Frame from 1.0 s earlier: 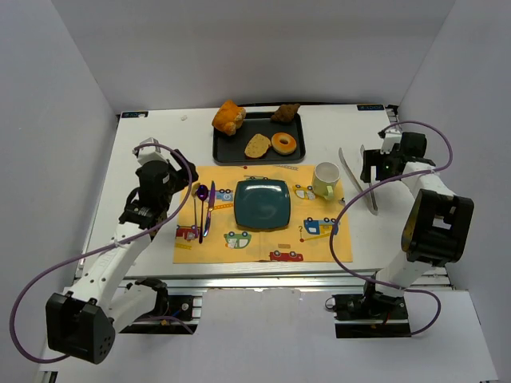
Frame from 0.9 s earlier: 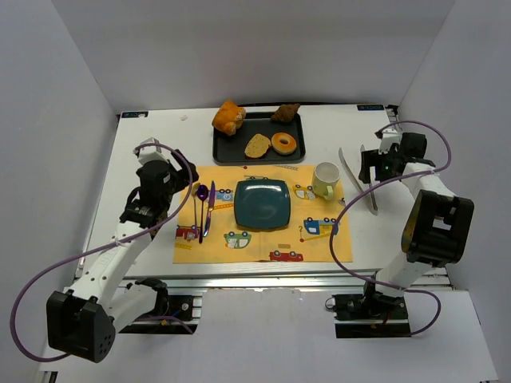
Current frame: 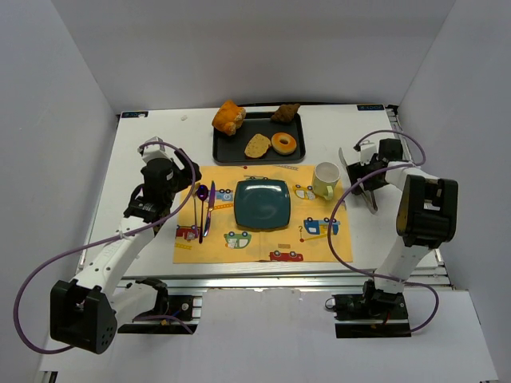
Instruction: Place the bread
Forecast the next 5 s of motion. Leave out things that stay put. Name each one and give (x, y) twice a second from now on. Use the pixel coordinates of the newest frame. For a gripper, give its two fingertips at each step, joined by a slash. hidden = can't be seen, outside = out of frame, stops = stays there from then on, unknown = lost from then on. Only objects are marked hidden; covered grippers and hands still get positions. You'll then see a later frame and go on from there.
metal tongs: (362, 180) (360, 179) (339, 136) (312, 131) (304, 144) (304, 150) (304, 150) (304, 153) (301, 177) (309, 187) (373, 160)
golden bagel: (283, 144) (283, 144) (283, 144) (283, 144) (283, 143) (283, 143) (280, 139) (273, 142) (269, 177) (265, 202) (265, 202)
robot's left gripper: (173, 175)/(196, 164) (173, 175)/(196, 164) (173, 176)/(196, 164) (172, 176)/(195, 164) (173, 176)/(195, 164) (173, 176)/(195, 164) (173, 175)/(195, 163) (172, 176)/(194, 163) (173, 177)/(195, 165) (173, 177)/(195, 165) (197, 172)/(201, 170)
robot's right gripper: (353, 191)/(373, 184) (360, 185)/(363, 184) (347, 133)/(353, 129) (307, 142)/(311, 134) (303, 151)/(308, 142) (305, 158)/(311, 148) (306, 155)/(307, 154) (302, 170)/(303, 167) (301, 212)/(304, 204) (301, 192)/(302, 188) (373, 171)/(375, 170)

